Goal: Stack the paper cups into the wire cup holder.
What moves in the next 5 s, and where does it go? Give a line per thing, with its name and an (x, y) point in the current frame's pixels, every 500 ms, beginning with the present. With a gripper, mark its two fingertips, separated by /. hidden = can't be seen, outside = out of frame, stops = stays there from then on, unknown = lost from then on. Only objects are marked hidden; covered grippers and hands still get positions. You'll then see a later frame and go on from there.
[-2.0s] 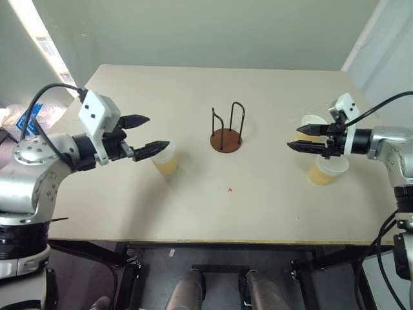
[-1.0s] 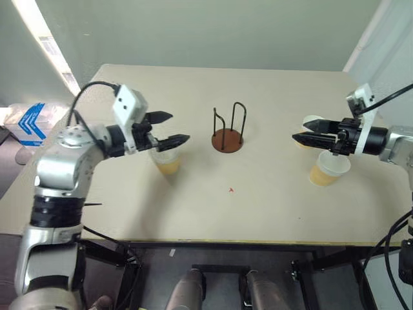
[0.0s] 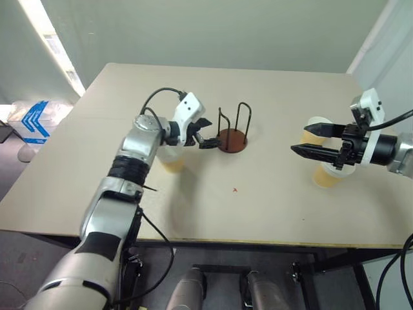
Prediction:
wire cup holder with wooden base: (234, 131) (235, 131) (237, 132) (247, 166) (256, 182) (254, 184) (252, 183) (248, 182) stops
yellow and white paper cup: (316, 132) (318, 133) (322, 134) (326, 135) (321, 134) (321, 134) (318, 133) (314, 132) (313, 132) (312, 132) (302, 117)
yellow and white paper cup: (170, 157) (172, 156) (173, 155) (179, 156) (177, 154) (173, 156) (170, 158) (167, 160) stops
left gripper: (212, 123)/(223, 142) (230, 125)/(238, 140) (246, 129)/(247, 132) (252, 162)/(252, 165) (259, 181)/(260, 185) (243, 173)/(243, 195) (224, 152)/(225, 179) (206, 124)/(212, 153) (202, 122)/(209, 150) (197, 119)/(207, 148) (192, 130)/(200, 157)
right gripper: (303, 128)/(290, 147) (305, 130)/(291, 149) (305, 129)/(290, 148) (325, 136)/(312, 161) (321, 139)/(310, 167) (317, 141)/(305, 167) (314, 130)/(302, 155) (312, 109)/(298, 133) (307, 118)/(299, 135) (303, 126)/(301, 137) (300, 117)/(296, 126)

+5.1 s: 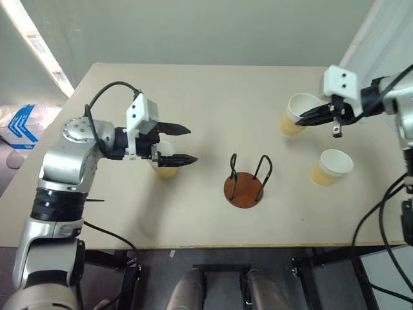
yellow and white paper cup: (299, 114) (258, 143) (250, 163) (247, 175) (247, 175) (247, 175) (247, 175) (247, 175) (248, 175) (253, 177) (255, 177)
yellow and white paper cup: (164, 160) (164, 160) (164, 160) (164, 160) (164, 160) (166, 159) (177, 154) (194, 145) (233, 131) (251, 148) (257, 160)
left gripper: (191, 132)/(198, 159) (196, 134)/(200, 161) (197, 134)/(201, 162) (180, 135)/(183, 166) (169, 143)/(170, 174) (170, 153)/(170, 179) (179, 154)/(181, 169) (194, 150)/(199, 158) (231, 135)/(235, 147) (248, 151)/(251, 163) (250, 158)/(252, 172)
right gripper: (299, 116)/(295, 123) (260, 150)/(258, 158) (252, 155)/(256, 164) (261, 139)/(263, 164) (265, 137)/(267, 162) (263, 141)/(265, 167) (272, 147)/(275, 173) (282, 151)/(285, 177) (295, 151)/(297, 179) (297, 152)/(297, 180) (300, 153)/(298, 180)

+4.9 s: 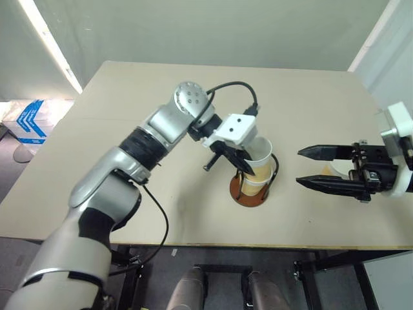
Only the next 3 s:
yellow and white paper cup: (257, 160) (256, 163) (254, 167) (253, 170) stops
yellow and white paper cup: (339, 170) (338, 169) (336, 168) (333, 166) (312, 150) (272, 137) (260, 143)
left gripper: (254, 162)/(256, 175) (236, 142)/(240, 162) (219, 122)/(224, 149) (206, 114)/(211, 145) (203, 124)/(206, 154) (206, 126)/(208, 156) (208, 127)/(210, 157)
right gripper: (297, 152)/(296, 180) (311, 156)/(308, 180) (325, 159)/(320, 180) (330, 164)/(325, 178) (314, 154)/(306, 164) (279, 141)/(271, 154) (266, 149)/(261, 160)

